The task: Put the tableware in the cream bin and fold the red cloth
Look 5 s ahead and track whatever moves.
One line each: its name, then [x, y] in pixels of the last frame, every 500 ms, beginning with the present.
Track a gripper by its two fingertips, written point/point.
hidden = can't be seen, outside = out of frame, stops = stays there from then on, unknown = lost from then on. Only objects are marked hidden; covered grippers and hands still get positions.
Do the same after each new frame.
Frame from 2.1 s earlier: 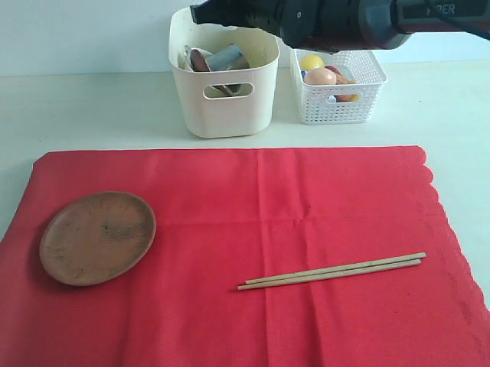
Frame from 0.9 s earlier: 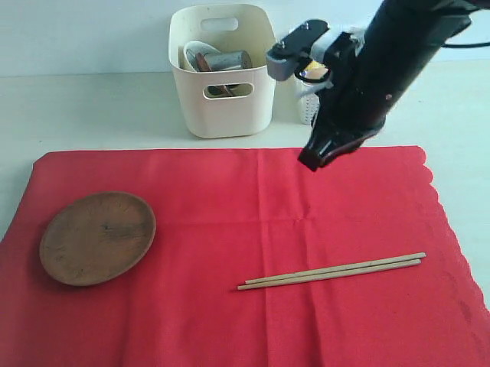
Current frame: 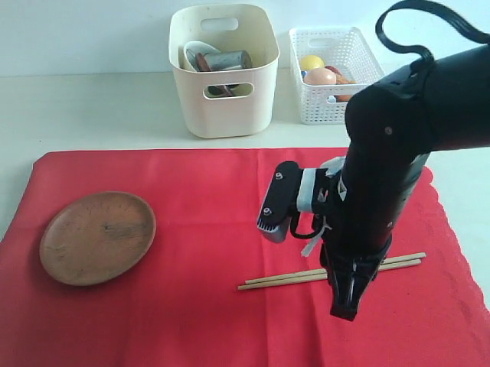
pair of wooden chopsticks: [333, 271] [335, 274] [341, 279] [312, 226] [274, 149] [257, 95] [244, 56] [239, 60] [226, 66] [214, 71] [211, 71]
robot's right gripper: [336, 284]/[339, 266] [336, 304]/[338, 265] [338, 292]/[339, 280] [329, 266]/[330, 255] [242, 126]/[246, 115] [181, 16]/[188, 5] [215, 6]/[224, 1] [209, 9]/outside outside [196, 22]/[224, 7] [162, 120]/[191, 118]

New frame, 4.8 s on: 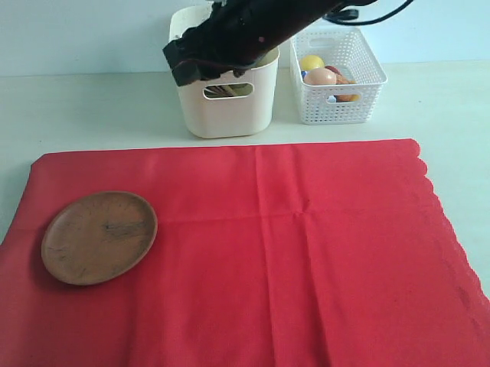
brown wooden plate: [100, 238] [100, 238] [99, 238] [96, 240] [91, 247] [84, 246] [78, 245] [93, 187] [136, 81] [204, 30] [231, 23]
robot's right gripper: [175, 81]/[204, 75] [148, 169]/[176, 167] [132, 226]/[160, 219] [133, 229]/[159, 224] [140, 228]/[147, 227] [137, 229]/[143, 229] [121, 206]/[127, 206] [139, 182]/[144, 183] [189, 80]/[193, 84] [250, 37]/[252, 41] [272, 30]/[275, 34]

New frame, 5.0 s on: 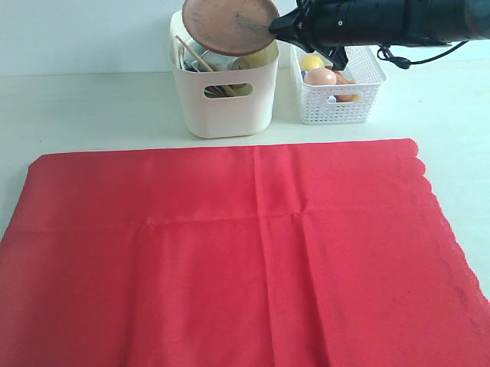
pair of wooden chopsticks: [208, 68] [207, 60] [207, 53] stops
brown wooden plate: [231, 23] [227, 54] [224, 80] stops
red scalloped cloth: [240, 258] [240, 258] [240, 258] [240, 258] [240, 258] [240, 258] [240, 258] [239, 258] [238, 258] [223, 258] [217, 258]
robot's left gripper: outside outside outside outside outside outside outside outside/[44, 237] [30, 250]/[35, 250] [13, 224]/[15, 224] [18, 212]/[20, 212]
robot's right gripper: [272, 30]/[275, 34] [257, 12]/[276, 43] [254, 12]/[263, 35] [290, 8]/[297, 13] outside [366, 82]/[377, 82] [360, 163]/[370, 163] [359, 162]/[369, 162] [357, 161]/[367, 161] [271, 236]/[280, 232] [267, 270]/[276, 266]

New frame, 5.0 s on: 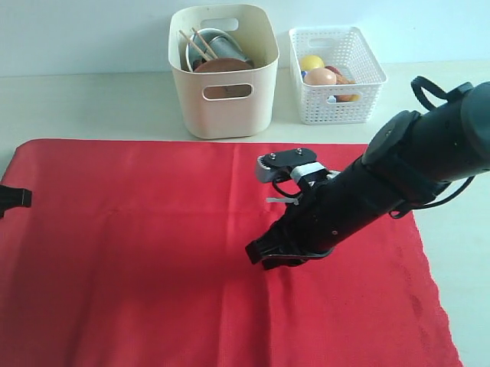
red scalloped cloth: [217, 258] [216, 252] [240, 248] [299, 246] [321, 257] [325, 263] stops
robot's left gripper: [18, 212]/[20, 212] [73, 168]/[75, 168] [192, 107]/[194, 108] [356, 135]/[358, 137] [425, 154]/[478, 187] [280, 209]/[281, 209] [347, 303]/[348, 304] outside [305, 135]/[306, 136] [65, 85]/[66, 85] outside
robot's right gripper: [267, 270]/[276, 266] [263, 243]/[273, 239] [357, 51]/[371, 46] outside outside outside outside outside [425, 66]/[441, 62] [317, 182]/[328, 180] [327, 237]/[337, 233]

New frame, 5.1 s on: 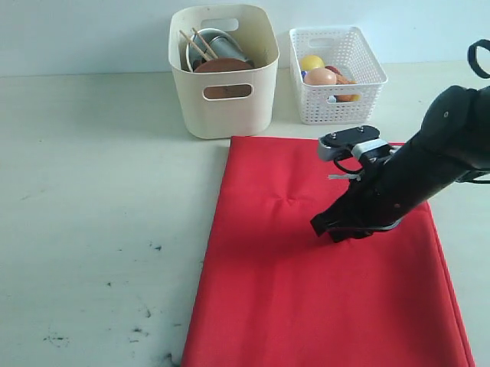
red scalloped cloth: [325, 263] [403, 247] [436, 242] [436, 242] [439, 236] [442, 229] [444, 213] [443, 161] [442, 153] [440, 124] [443, 122]
robot's right gripper: [335, 240]/[344, 236] [425, 223]/[435, 218] outside [459, 156]/[469, 155] [461, 197]/[470, 195] outside outside outside [488, 176]/[488, 176] [477, 134]/[477, 134] outside

